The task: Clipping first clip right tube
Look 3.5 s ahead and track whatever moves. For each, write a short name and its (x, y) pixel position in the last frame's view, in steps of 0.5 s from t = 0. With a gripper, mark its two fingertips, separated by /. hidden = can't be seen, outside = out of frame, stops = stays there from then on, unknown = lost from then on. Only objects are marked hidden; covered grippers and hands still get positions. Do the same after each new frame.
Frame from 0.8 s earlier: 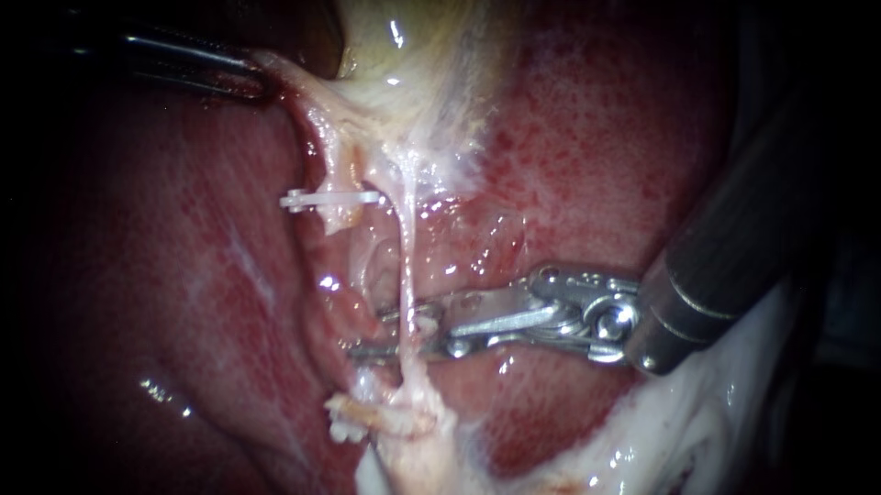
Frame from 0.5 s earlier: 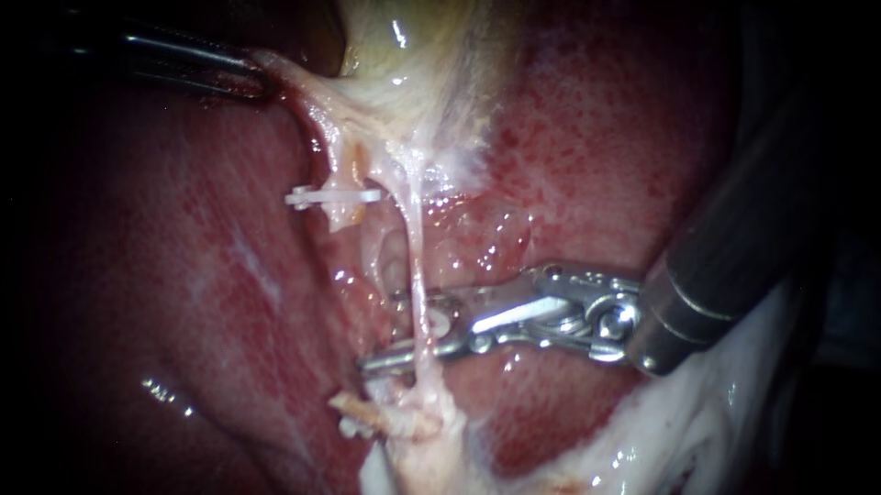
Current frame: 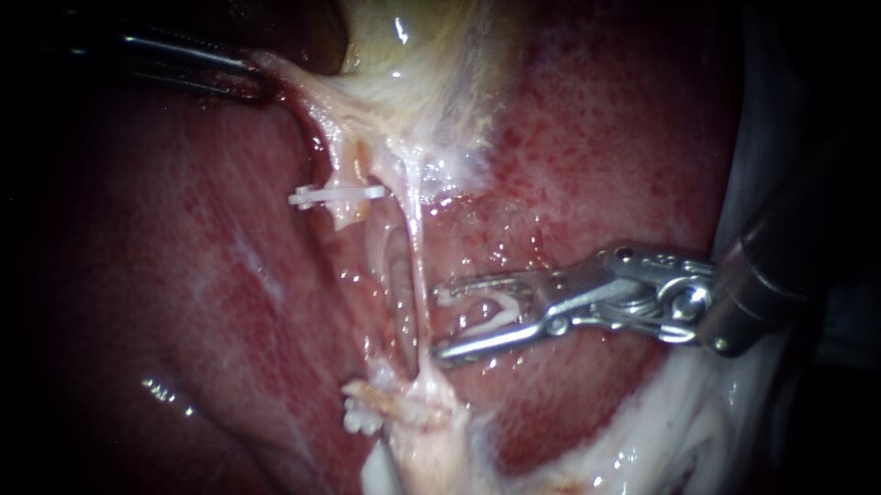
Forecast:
white surgical clip: (480, 313) (491, 317) (447, 339) (422, 355) (418, 369) (418, 384) (412, 382) (404, 377)
right gripper: (436, 293)/(434, 353) (443, 295)/(444, 360) (404, 318)/(394, 383) (388, 334)/(366, 398) (377, 347)/(365, 412) (366, 360)/(368, 427) (356, 366)/(360, 417) (348, 371)/(350, 400)

